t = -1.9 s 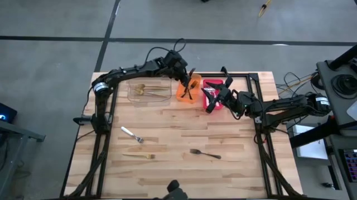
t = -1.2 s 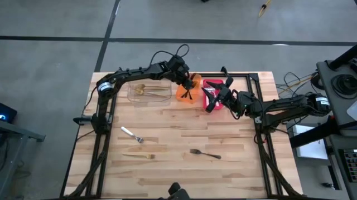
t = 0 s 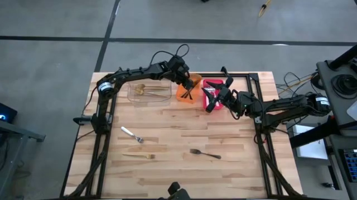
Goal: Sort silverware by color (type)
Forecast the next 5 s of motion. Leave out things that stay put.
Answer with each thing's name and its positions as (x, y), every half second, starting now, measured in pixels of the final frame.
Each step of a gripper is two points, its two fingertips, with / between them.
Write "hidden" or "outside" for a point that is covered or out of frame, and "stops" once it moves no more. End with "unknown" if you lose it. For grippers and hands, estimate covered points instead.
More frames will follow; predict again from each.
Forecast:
robot's left gripper: (191, 82)/(192, 83) (192, 82)/(193, 84) (188, 95)/(189, 98) (174, 109)/(174, 112) (153, 123)/(153, 125) (133, 130)/(134, 133) (130, 129)/(130, 135) (129, 130)/(129, 137) (130, 132)/(130, 139) (131, 135)/(131, 137) (139, 134)/(139, 135)

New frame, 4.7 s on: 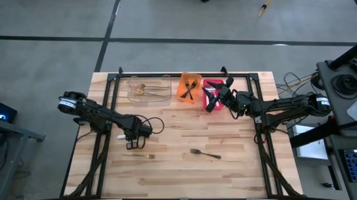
white-handled fork: (129, 137) hidden (163, 118) (169, 100) (180, 95) (193, 96) (201, 104) stops
robot's left gripper: (132, 135)/(132, 136) (147, 130)/(147, 130) (169, 115)/(169, 116) (175, 94)/(175, 94) (185, 92)/(186, 93) (193, 88)/(193, 88) (192, 92)/(192, 92) (184, 93)/(184, 93) (166, 89)/(166, 89) (162, 89)/(162, 89) (161, 87)/(161, 87)
robot's right gripper: (202, 87)/(206, 82) (202, 87)/(206, 82) (202, 87)/(206, 81) (198, 95)/(200, 89) (194, 97)/(196, 90) (195, 94)/(198, 88) (199, 88)/(202, 84) (198, 93)/(201, 90) (200, 113)/(202, 111) (201, 119)/(206, 117) (199, 115)/(205, 113)

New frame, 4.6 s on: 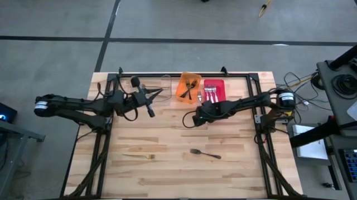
white-handled fork: (201, 104) (201, 104) (201, 104) (200, 106) (199, 112) hidden (205, 128) stops
robot's left gripper: (162, 89)/(162, 89) (161, 87)/(161, 87) (160, 85)/(160, 85) (160, 85)/(160, 85) (160, 85)/(160, 85) (160, 85)/(160, 85) (159, 85)/(159, 85) stops
robot's right gripper: (201, 119)/(207, 117) (198, 115)/(204, 113) (198, 116)/(203, 114) (199, 116)/(201, 115) (202, 123)/(204, 122) (207, 137)/(210, 136) (204, 137)/(210, 134) (201, 129)/(206, 126) (201, 129)/(205, 127) stops

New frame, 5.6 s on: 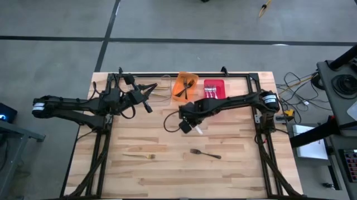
white-handled fork: (194, 123) (208, 102) (215, 91) (215, 88) (218, 90) (218, 91) (218, 93) stops
robot's right gripper: (192, 123)/(193, 122) (198, 100)/(199, 99) (210, 89)/(211, 89) (212, 86)/(213, 86) (217, 90)/(218, 89) (217, 91)/(218, 91) (217, 93)/(218, 93) (218, 93)/(219, 93) (217, 94)/(219, 94) (217, 94)/(220, 94) (213, 92)/(215, 91)

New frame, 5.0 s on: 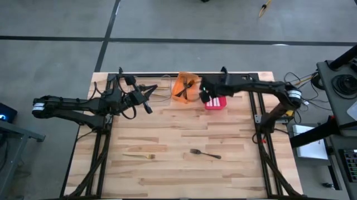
gold fork: (139, 156) (139, 156) (139, 156) (139, 156) (139, 156) (139, 156) (139, 156) (139, 156) (141, 153) (143, 150) (151, 139)
robot's left gripper: (157, 85)/(157, 85) (161, 94)/(161, 94) (162, 107)/(162, 107) (144, 134)/(144, 134) (132, 154)/(132, 154) (139, 158)/(139, 158) (143, 152)/(143, 157) (142, 154)/(142, 159) (142, 156)/(142, 158) (143, 155)/(143, 155) (153, 141)/(153, 141)
robot's right gripper: (213, 92)/(215, 91) (195, 107)/(196, 105) (197, 105)/(198, 103) (197, 105)/(197, 103) (196, 103)/(196, 101) (194, 104)/(195, 102) stops

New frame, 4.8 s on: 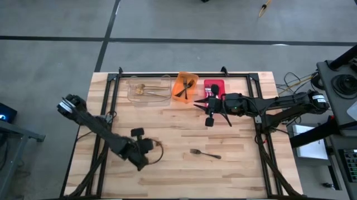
gold fork: (147, 146) (157, 128) (165, 100) (168, 99) (171, 98) (173, 100) (176, 102) (177, 102) (177, 102) (180, 104) (185, 107)
robot's left gripper: (150, 145)/(150, 145) (159, 124)/(159, 124) (166, 94)/(166, 94) (170, 92)/(170, 92) (172, 93)/(172, 93) (174, 95)/(174, 95) (177, 98)/(177, 98) (178, 98)/(178, 98) (178, 98)/(179, 99) (179, 100)/(180, 100) (180, 112)/(181, 112)
robot's right gripper: (194, 104)/(194, 102) (193, 104)/(194, 102) (192, 105)/(192, 103) (192, 100)/(192, 98) (189, 99)/(192, 92) (179, 99)/(182, 90) (179, 98)/(181, 90) (180, 93)/(181, 92) (180, 94)/(180, 93) (181, 94)/(181, 94) (186, 105)/(186, 105)

